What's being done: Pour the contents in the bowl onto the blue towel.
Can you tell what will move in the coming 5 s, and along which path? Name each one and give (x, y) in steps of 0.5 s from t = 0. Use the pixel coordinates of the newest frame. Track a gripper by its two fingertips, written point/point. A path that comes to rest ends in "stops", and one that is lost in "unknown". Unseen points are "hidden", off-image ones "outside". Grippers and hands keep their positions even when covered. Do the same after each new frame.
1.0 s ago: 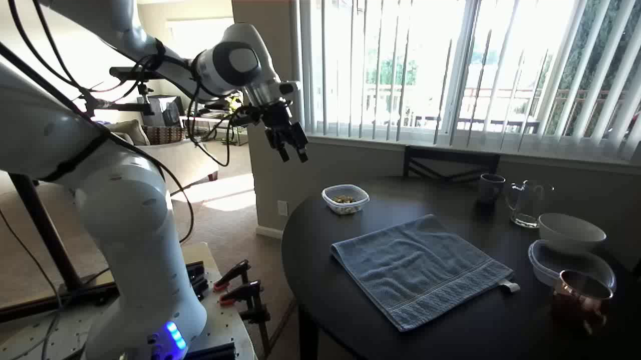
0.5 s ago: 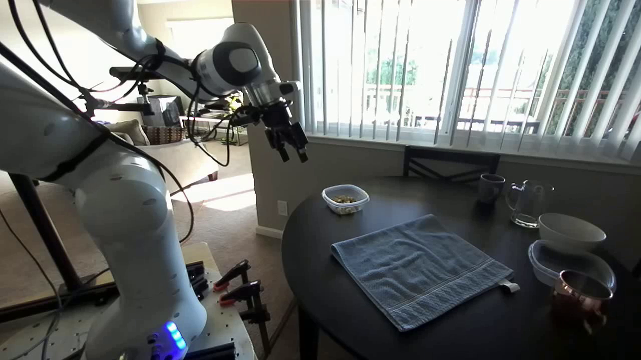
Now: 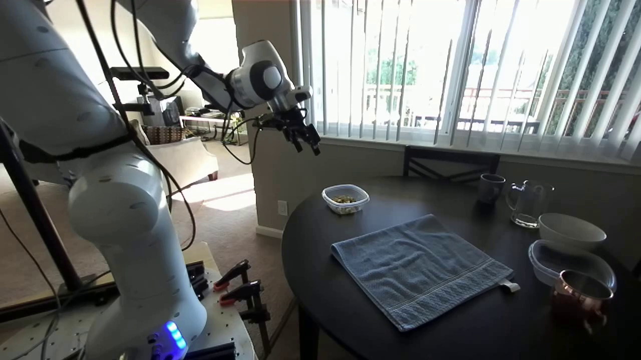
clear plastic bowl: (346, 199) (346, 199) (346, 199) (346, 199) (346, 199) (346, 199) (346, 199) (348, 199) (355, 193) (370, 180) (382, 186)
yellow snack pieces: (345, 203) (345, 203) (345, 203) (345, 203) (345, 203) (345, 203) (345, 203) (347, 203) (353, 198) (368, 186) (378, 194)
gripper: (317, 154)/(301, 152) (335, 157)/(322, 153) (339, 175)/(328, 171) (341, 184)/(334, 179) (351, 179)/(346, 175) (351, 181)/(344, 179) (348, 194)/(343, 192) (344, 197)/(343, 196) (349, 189)/(349, 188) (370, 171)/(369, 171) (383, 178)/(383, 177)

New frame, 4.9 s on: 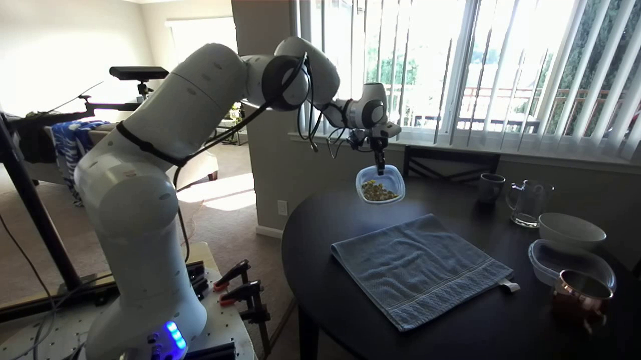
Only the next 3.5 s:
clear plastic bowl: (381, 184) (393, 198) (395, 205) (403, 202) (411, 193) (420, 183) (428, 177) (428, 175)
yellow snack pieces: (377, 192) (389, 205) (392, 212) (401, 209) (404, 209) (406, 208) (399, 230) (390, 247)
gripper: (381, 176)/(381, 175) (397, 187)/(397, 186) (405, 194)/(406, 193) (414, 189)/(415, 188) (420, 183)/(420, 182) (418, 175)/(418, 174) (432, 164)/(433, 163) (430, 167)/(431, 167)

